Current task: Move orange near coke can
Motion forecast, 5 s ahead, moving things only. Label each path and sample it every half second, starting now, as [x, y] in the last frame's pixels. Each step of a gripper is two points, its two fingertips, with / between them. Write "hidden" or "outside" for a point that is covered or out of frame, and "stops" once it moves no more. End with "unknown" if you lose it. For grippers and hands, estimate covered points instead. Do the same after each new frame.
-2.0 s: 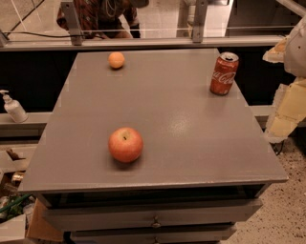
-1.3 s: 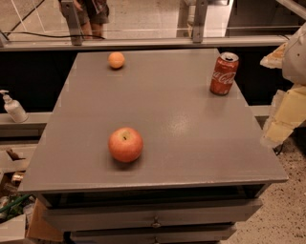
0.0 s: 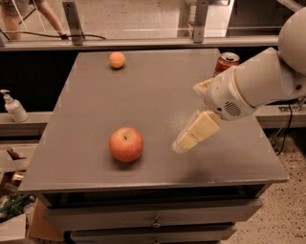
robot gripper: [177, 148]/[195, 88] [170, 143]/[190, 85] [162, 137]/[185, 82] [152, 128]/[179, 77] [137, 112]/[168, 68] [122, 106]/[158, 70] [113, 102]/[153, 71] [109, 99]/[151, 71] [102, 91]/[146, 66] [97, 83]/[141, 61] [93, 77]/[137, 56]

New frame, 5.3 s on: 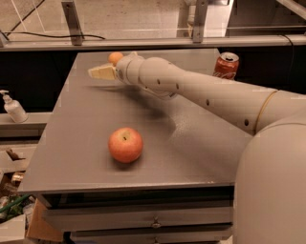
small orange: [116, 60] [116, 60] [116, 60] [114, 60] [114, 61] [114, 61] [120, 61] [134, 64] [150, 70] [163, 75] [175, 78]
robot gripper: [90, 72]/[134, 53] [92, 71]/[135, 53] [98, 68]/[132, 53] [104, 64]/[125, 56] [106, 63]/[123, 57] [107, 64]/[123, 57] [112, 64]/[129, 57] [126, 67]/[143, 60] [142, 73]/[160, 66] [153, 78]/[173, 71] [166, 81]/[186, 75]

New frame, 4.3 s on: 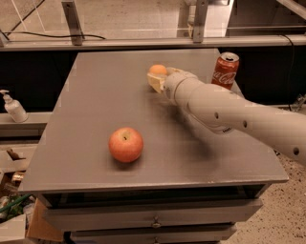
small orange: [158, 73] [171, 77] [183, 81] [194, 86] [203, 92] [210, 93] [213, 91] [215, 89] [219, 89] [222, 89] [223, 92]
robot gripper: [149, 77]/[168, 70] [162, 80]/[182, 74] [174, 84]/[194, 78] [184, 88]/[205, 83] [192, 94]/[214, 90] [199, 94]/[221, 90] [202, 91]/[225, 88] [203, 90]/[226, 87] [207, 89]/[230, 86] [206, 90]/[240, 86] [191, 95]/[257, 88]

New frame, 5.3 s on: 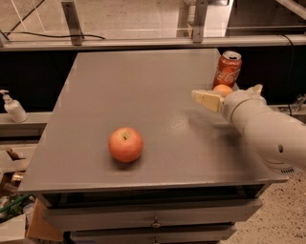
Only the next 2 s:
robot gripper: [194, 94]/[260, 87] [196, 96]/[262, 84] [196, 96]/[262, 83] [200, 99]/[266, 81] [213, 106]/[281, 80]

